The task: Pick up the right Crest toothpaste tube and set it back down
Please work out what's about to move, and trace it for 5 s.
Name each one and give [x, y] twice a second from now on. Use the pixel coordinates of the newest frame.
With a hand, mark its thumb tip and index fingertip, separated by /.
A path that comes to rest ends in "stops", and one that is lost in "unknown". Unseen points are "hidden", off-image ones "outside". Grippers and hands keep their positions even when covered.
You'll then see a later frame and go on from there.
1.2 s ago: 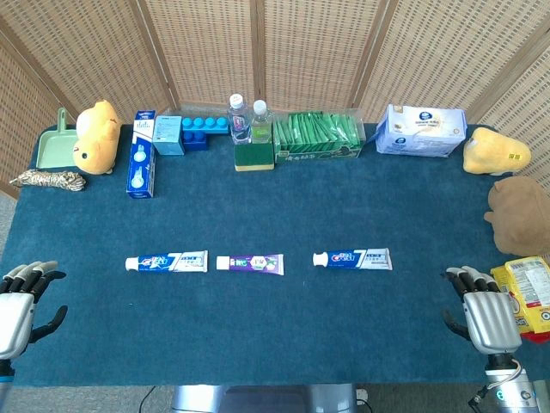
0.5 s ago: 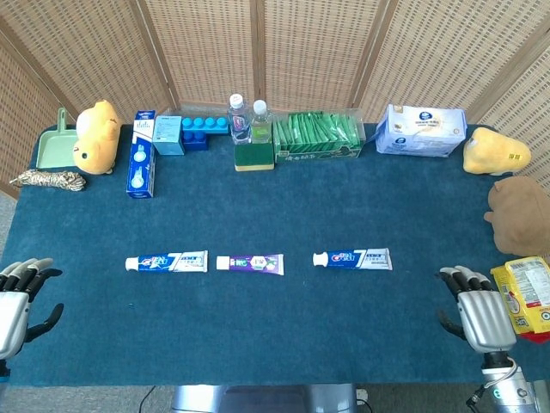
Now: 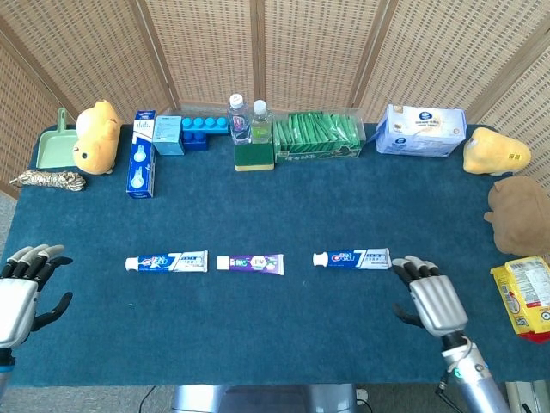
blue and white Crest toothpaste tube: [353, 259] [353, 259] [353, 259] [353, 259] [353, 259] [354, 259] [350, 264] [344, 271] [331, 281] [313, 287] [296, 292]
left robot hand: [70, 293]/[72, 260] [87, 285]/[91, 252] [93, 281]/[97, 249] [94, 281]/[98, 250] [91, 282]/[94, 250] [82, 283]/[85, 251] [92, 283]/[96, 250] [110, 282]/[117, 250] [149, 284]/[161, 250] [195, 292]/[212, 259] [230, 299]/[250, 265]
right robot hand: [395, 305]/[392, 267] [350, 293]/[351, 251] [339, 280]/[341, 240] [342, 275]/[348, 240] [347, 275]/[347, 240] [351, 273]/[345, 239] [345, 275]/[340, 242] [337, 280]/[332, 248] [328, 292]/[319, 259] [309, 297]/[302, 266] [293, 303]/[284, 272]

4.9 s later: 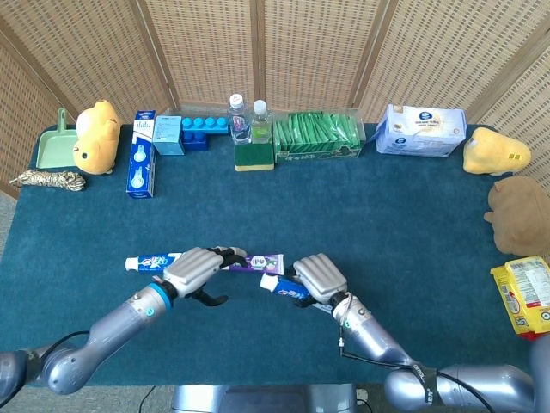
blue and white Crest toothpaste tube: [298, 292] [288, 295] [289, 293] [290, 289] [292, 287] [297, 281] [297, 279] [309, 271] [348, 259] [373, 252] [370, 250]
left robot hand: [227, 298]/[247, 264] [244, 304]/[263, 269] [245, 306]/[262, 274] [244, 306]/[261, 277] [243, 309]/[260, 281] [241, 314]/[257, 287] [239, 316]/[256, 289] [211, 296]/[230, 262] [145, 287]/[156, 249] [94, 287]/[99, 246] [70, 297]/[73, 256]
right robot hand: [295, 302]/[286, 271] [285, 308]/[276, 276] [286, 304]/[278, 272] [288, 299]/[281, 268] [291, 294]/[285, 263] [296, 288]/[290, 257] [294, 286]/[289, 256] [307, 280]/[302, 249] [344, 269]/[338, 236] [369, 267]/[365, 229] [384, 268]/[386, 231]

